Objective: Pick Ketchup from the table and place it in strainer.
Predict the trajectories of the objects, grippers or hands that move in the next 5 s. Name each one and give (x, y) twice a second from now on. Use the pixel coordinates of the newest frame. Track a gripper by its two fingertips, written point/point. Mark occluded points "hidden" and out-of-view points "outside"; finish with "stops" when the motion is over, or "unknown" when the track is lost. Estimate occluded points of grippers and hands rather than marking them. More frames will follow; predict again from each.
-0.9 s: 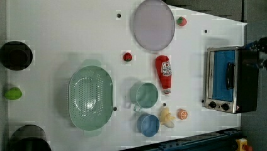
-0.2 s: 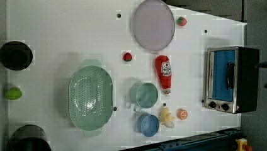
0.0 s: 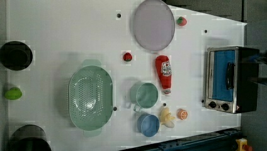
red ketchup bottle: (164, 73) (164, 73) (164, 73) (164, 73) (164, 73) (164, 72) (164, 71) (181, 71) (202, 73) (168, 86) (123, 98)
black robot gripper: (242, 60)/(248, 79) (199, 65)/(212, 74) (181, 67)/(195, 68) (166, 71)/(180, 70) (158, 78)/(172, 76) (156, 77)/(169, 77) (158, 75)/(170, 75) (175, 75)/(188, 76) (193, 77)/(209, 78) (159, 89)/(175, 91) (112, 101)/(130, 103)

